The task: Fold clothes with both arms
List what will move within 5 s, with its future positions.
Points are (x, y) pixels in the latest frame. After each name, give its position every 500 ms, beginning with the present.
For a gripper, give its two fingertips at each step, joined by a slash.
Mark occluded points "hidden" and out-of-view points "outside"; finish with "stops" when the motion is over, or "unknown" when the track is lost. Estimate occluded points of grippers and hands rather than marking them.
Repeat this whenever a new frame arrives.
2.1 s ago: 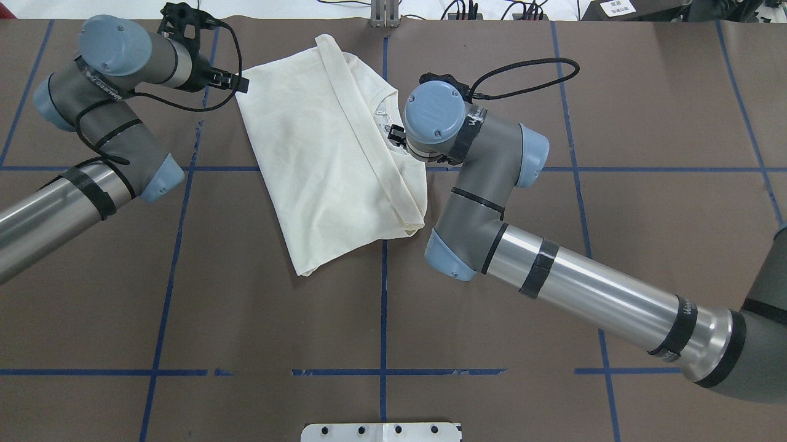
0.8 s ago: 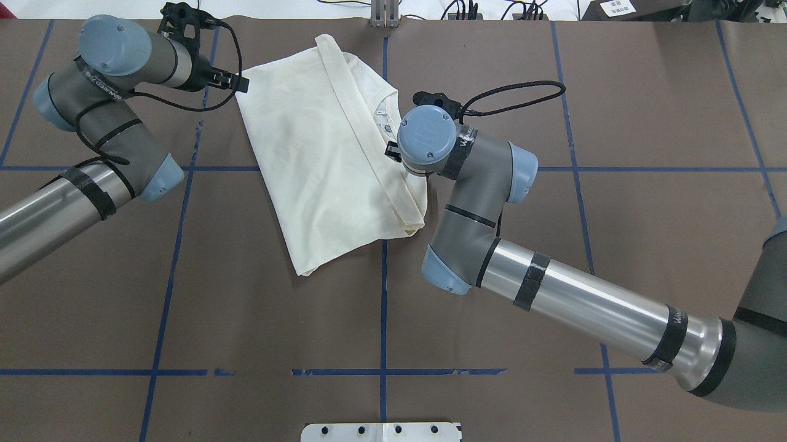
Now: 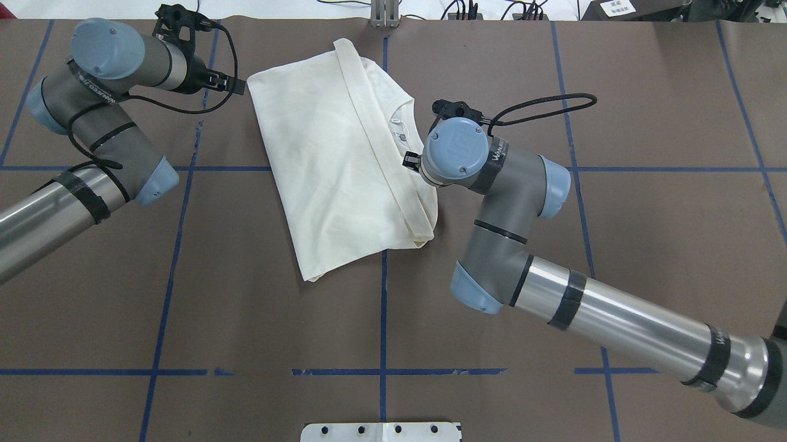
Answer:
cream T-shirt: (346, 160) (381, 184) (386, 188) (386, 188) (386, 188) (386, 188) (386, 188) (386, 188) (391, 195) (393, 200) (393, 201)
robot's right gripper: (433, 175)/(434, 176) (467, 219)/(469, 219) (455, 229)/(478, 233) (426, 281)/(473, 272) (436, 295)/(458, 283) (440, 294)/(457, 282) (446, 289)/(447, 289) (447, 282)/(448, 281) (467, 292)/(468, 292) (470, 311)/(471, 311) (466, 306)/(476, 310)

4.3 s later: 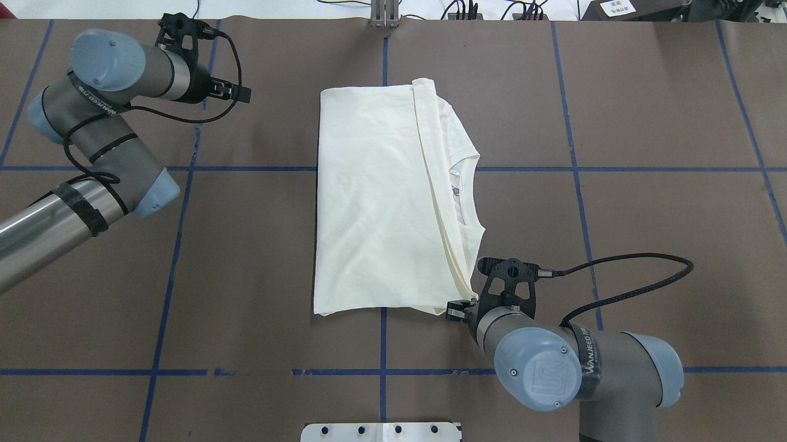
robot's left gripper: (210, 87)/(248, 97) (212, 89)/(250, 99) (213, 90)/(251, 100) (213, 91)/(251, 101) (210, 93)/(249, 103) (210, 94)/(248, 104) (211, 94)/(249, 104) (217, 99)/(255, 107) (232, 108)/(270, 114) (264, 159)/(302, 154) (267, 224)/(304, 214)
robot's right gripper: (473, 304)/(474, 304) (469, 311)/(471, 311) (456, 300)/(485, 307) (444, 279)/(491, 276) (447, 283)/(494, 276) (463, 276)/(508, 267) (494, 260)/(541, 252) (487, 222)/(534, 217) (452, 190)/(498, 188) (449, 191)/(494, 203) (447, 186)/(492, 205)

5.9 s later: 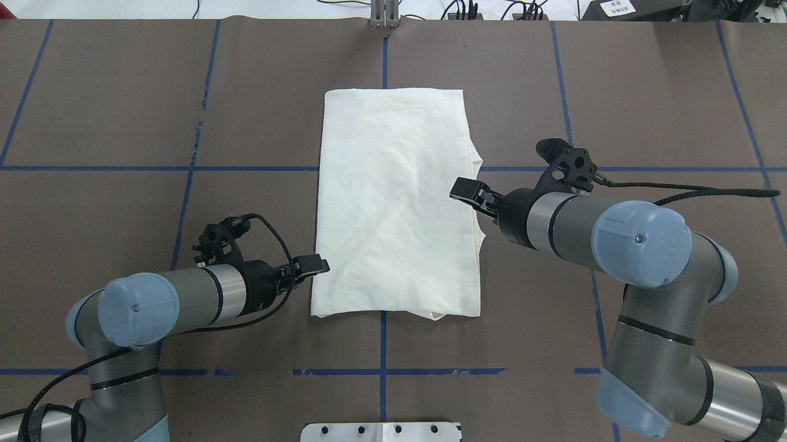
robot's left gripper: (298, 282)/(328, 266) (310, 306)/(337, 291) (312, 313)/(337, 299) (313, 314)/(338, 300) (323, 312)/(341, 301) (322, 311)/(340, 300) (322, 308)/(338, 299) (328, 304)/(330, 303) stops
robot's right gripper: (454, 192)/(494, 216) (457, 194)/(496, 218) (456, 195)/(495, 219) (456, 196)/(495, 220) (455, 196)/(494, 220) (456, 196)/(495, 220) (455, 198)/(494, 222) (451, 214)/(487, 239) (433, 269)/(462, 296) (427, 294)/(451, 320) (420, 291)/(442, 317)

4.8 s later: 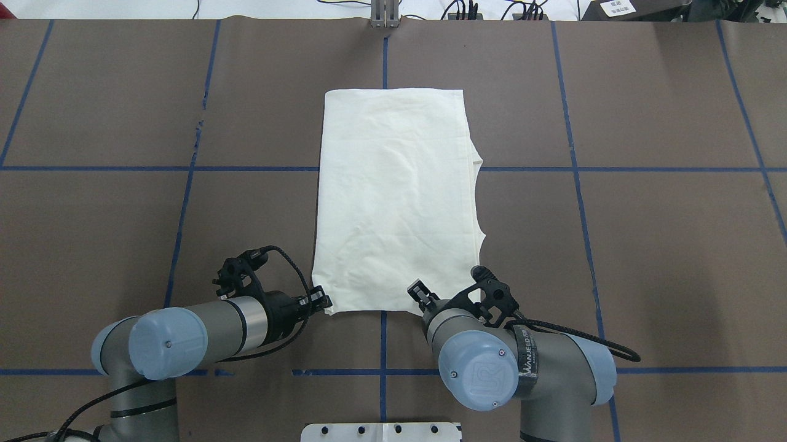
cream T-shirt: (396, 203) (396, 203) (396, 203) (396, 203) (396, 203) (397, 203) (391, 237) (388, 248) (385, 244) (386, 234) (388, 230)
robot's left gripper: (329, 301)/(330, 300) (328, 301)/(329, 300) (329, 301)/(330, 300) (329, 301)/(330, 300) (329, 301)/(330, 300) (332, 297)/(333, 297) (323, 305)/(324, 305) (304, 327)/(306, 326) (310, 264)/(312, 264) (305, 203)/(307, 202) (317, 172)/(318, 172)
robot's right gripper: (421, 292)/(444, 318) (420, 291)/(442, 317) (418, 290)/(440, 315) (419, 288)/(437, 310) (426, 295)/(427, 297) (426, 292)/(427, 294) (428, 315)/(430, 317) (439, 325)/(440, 326) (433, 252)/(435, 254) (422, 210)/(423, 211) (422, 195)/(423, 196)

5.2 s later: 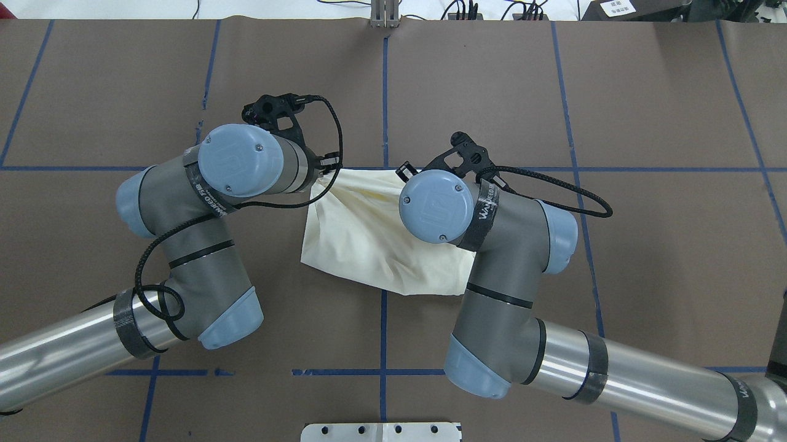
robot's left gripper: (318, 171)/(319, 171) (325, 170)/(326, 170) (327, 171)/(329, 171) (323, 175)/(335, 173) (304, 180)/(348, 175) stops
robot's right gripper: (426, 192)/(427, 194) (428, 188)/(429, 190) (428, 183)/(429, 185) (420, 174)/(433, 185) (397, 178)/(438, 199) (393, 196)/(435, 208) (414, 176)/(456, 185) (418, 148)/(459, 159) (403, 164)/(440, 177) (415, 173)/(439, 182) (426, 173)/(427, 173)

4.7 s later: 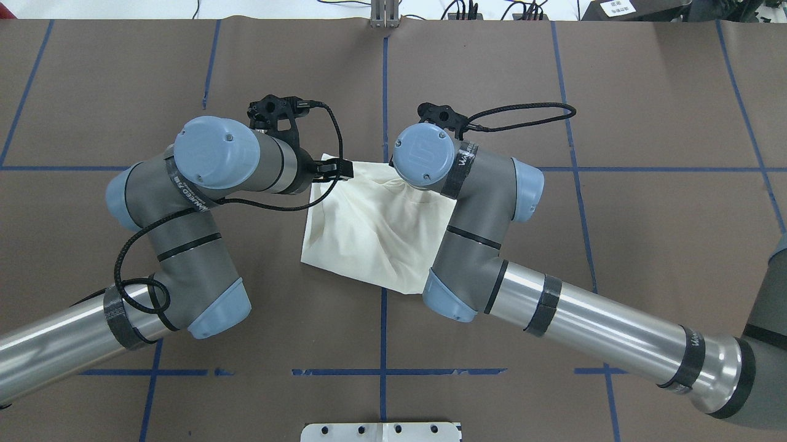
robot's left gripper: (300, 179)/(345, 175) (301, 179)/(345, 174) (296, 181)/(341, 177) (301, 201)/(344, 197) (321, 231)/(360, 225) (332, 231)/(368, 226) (334, 233)/(365, 228) (333, 236)/(334, 236) (314, 243)/(315, 243) (309, 246)/(321, 245) (310, 254)/(346, 245)
robot's right gripper: (420, 174)/(432, 178) (429, 169)/(430, 169) (442, 159)/(443, 160) (426, 139)/(454, 149) (421, 121)/(464, 136) stops

